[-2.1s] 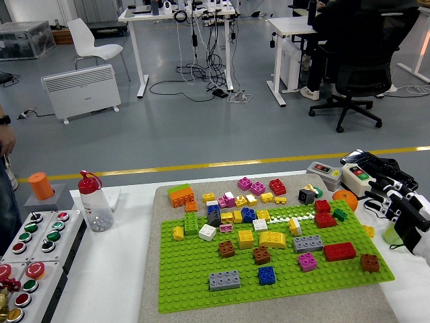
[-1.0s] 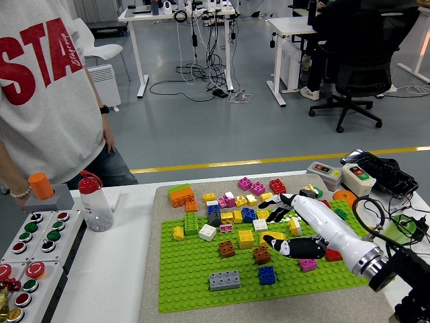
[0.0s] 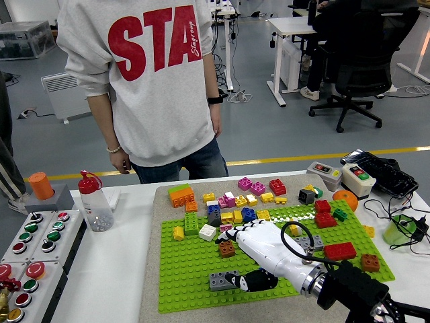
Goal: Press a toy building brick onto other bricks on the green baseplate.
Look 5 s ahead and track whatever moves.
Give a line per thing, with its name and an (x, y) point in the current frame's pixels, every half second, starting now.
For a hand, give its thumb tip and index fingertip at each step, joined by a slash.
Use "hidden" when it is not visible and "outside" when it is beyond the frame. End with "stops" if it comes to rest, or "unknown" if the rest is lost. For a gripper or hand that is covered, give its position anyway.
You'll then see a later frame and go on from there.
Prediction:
long gray toy brick: (224, 281) (224, 281) (224, 281) (224, 281) (224, 281) (225, 280) (227, 277) (232, 279) (224, 293) stops
white robot hand: (225, 276)/(215, 242) (216, 293)/(206, 260) (210, 296)/(201, 265) (214, 293)/(206, 264) (220, 291)/(213, 266) (223, 290)/(218, 270) (224, 285)/(221, 268) (229, 286)/(226, 269) (223, 300)/(218, 284) stops
human hand with bracelet on the left: (129, 168)/(127, 174) (169, 141)/(167, 146) outside outside outside outside outside outside outside outside outside
human hand with watch on the right: (216, 133)/(216, 138) (259, 132)/(259, 136) (266, 121)/(266, 125) outside outside outside outside outside outside outside outside

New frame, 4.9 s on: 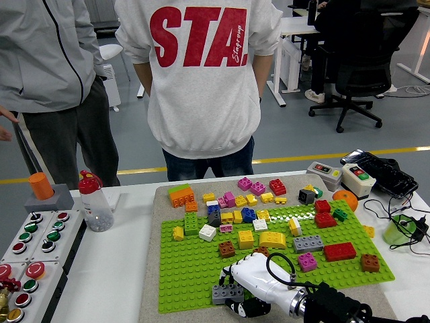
orange cylinder: (41, 186) (41, 184) hidden hidden (52, 116) (28, 175) (29, 178) stops
white robot hand: (226, 301)/(220, 285) (224, 301)/(218, 286) (225, 301)/(219, 285) (226, 302)/(220, 287) (229, 305)/(216, 281) (228, 308)/(215, 280) (216, 301)/(203, 266) (211, 300)/(203, 289) (213, 304)/(205, 303) (215, 308)/(209, 308) (216, 309)/(210, 309)
human hand with bracelet on the left: outside outside outside outside outside outside outside outside (169, 128)/(165, 133) outside (177, 145)/(175, 149)
human hand with watch on the right: outside outside outside outside outside outside outside (262, 126)/(265, 135) (263, 161)/(272, 174) (256, 190)/(275, 208) (253, 194)/(275, 215)
far-left human hand with jacket sleeve: (18, 121)/(11, 137) (34, 172)/(40, 192) (3, 82)/(3, 92) (7, 59)/(5, 65) (58, 106)/(62, 124) (38, 169)/(37, 184) (33, 169)/(36, 187) stops

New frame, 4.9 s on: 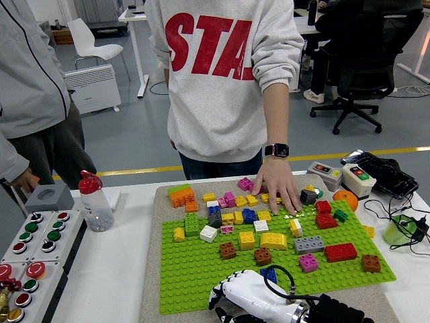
white robot hand: (216, 309)/(210, 309) (217, 312)/(210, 311) (216, 302)/(211, 303) (247, 280)/(240, 263) (266, 279)/(257, 250) (271, 288)/(261, 257) (270, 291)/(262, 262) (269, 288)/(262, 265) (269, 286)/(261, 266) (268, 285)/(260, 266) (265, 283)/(259, 266)

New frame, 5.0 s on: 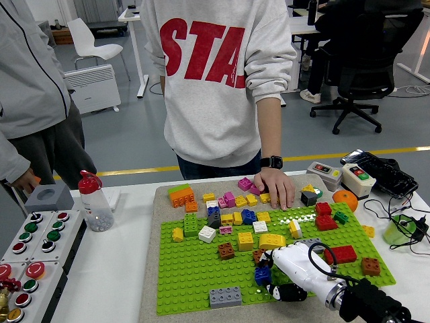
square blue toy brick: (263, 276) (255, 273) (224, 283) (215, 289) (218, 289) (221, 290) (224, 291) (224, 291) (224, 291) (226, 290) (225, 295)
white robot hand: (265, 283)/(259, 266) (257, 281)/(253, 264) (226, 291)/(222, 274) (218, 297)/(212, 279) (220, 296)/(215, 279) (224, 297)/(218, 281) (226, 298)/(222, 281) (226, 299)/(221, 282) (228, 298)/(221, 282) (231, 297)/(224, 281) (229, 301)/(222, 286)
human hand with bracelet on the left: outside outside outside outside outside outside outside outside (159, 179)/(151, 191) (167, 192)/(157, 207) (167, 193)/(157, 207)

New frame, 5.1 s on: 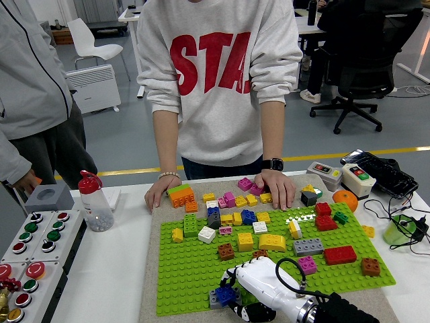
white robot hand: (229, 302)/(222, 287) (229, 305)/(220, 281) (224, 305)/(216, 279) (222, 306)/(211, 274) (223, 306)/(212, 273) (224, 303)/(215, 270) (224, 302)/(216, 268) (224, 299)/(216, 266) (221, 295)/(212, 261) (212, 289)/(204, 255) (217, 291)/(210, 287)
human hand with bracelet on the left: (167, 193)/(157, 207) (151, 190)/(146, 207) (170, 209)/(167, 221) (161, 222)/(160, 235) (156, 224)/(159, 235) (148, 224)/(156, 233) (146, 209)/(150, 221) (152, 191)/(143, 207) (155, 195)/(145, 207) stops

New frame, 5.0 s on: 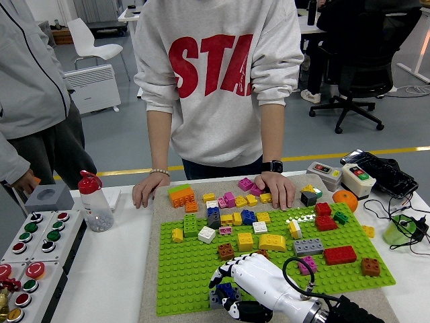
orange cylinder: (30, 180) (30, 180) (30, 180) (30, 180) (30, 180) (30, 181) (28, 182) (28, 182) (38, 165) (41, 179) (39, 186)
white robot hand: (217, 291)/(210, 287) (216, 297)/(209, 298) (218, 296)/(213, 296) (220, 296)/(215, 295) (219, 298)/(214, 298) (220, 299)/(215, 301) (219, 301)/(214, 302) (217, 300)/(213, 299) (216, 296)/(210, 296) (243, 267)/(235, 262) (284, 251)/(278, 234)
human hand with bracelet on the left: (155, 195)/(145, 207) (155, 195)/(145, 207) (155, 195)/(145, 207) (155, 195)/(145, 207) (155, 195)/(145, 207) (154, 196)/(145, 207) (162, 166)/(157, 177) (185, 119)/(179, 123) outside (137, 63)/(132, 64) outside
human hand with watch on the right: (261, 188)/(275, 208) (261, 188)/(275, 208) (261, 188)/(275, 208) (261, 188)/(275, 208) (261, 188)/(275, 208) (260, 189)/(274, 208) (257, 182)/(275, 203) (258, 151)/(269, 168) (186, 118)/(182, 119) (159, 113)/(162, 117) (125, 78)/(131, 82)
far-left human hand with jacket sleeve: (32, 172)/(38, 186) (32, 172)/(38, 186) (32, 172)/(38, 186) (32, 172)/(38, 186) (32, 172)/(38, 186) (32, 172)/(37, 187) (30, 173)/(35, 188) (34, 173)/(34, 188) (44, 157)/(46, 168) (43, 167)/(44, 180) (48, 174)/(39, 184)

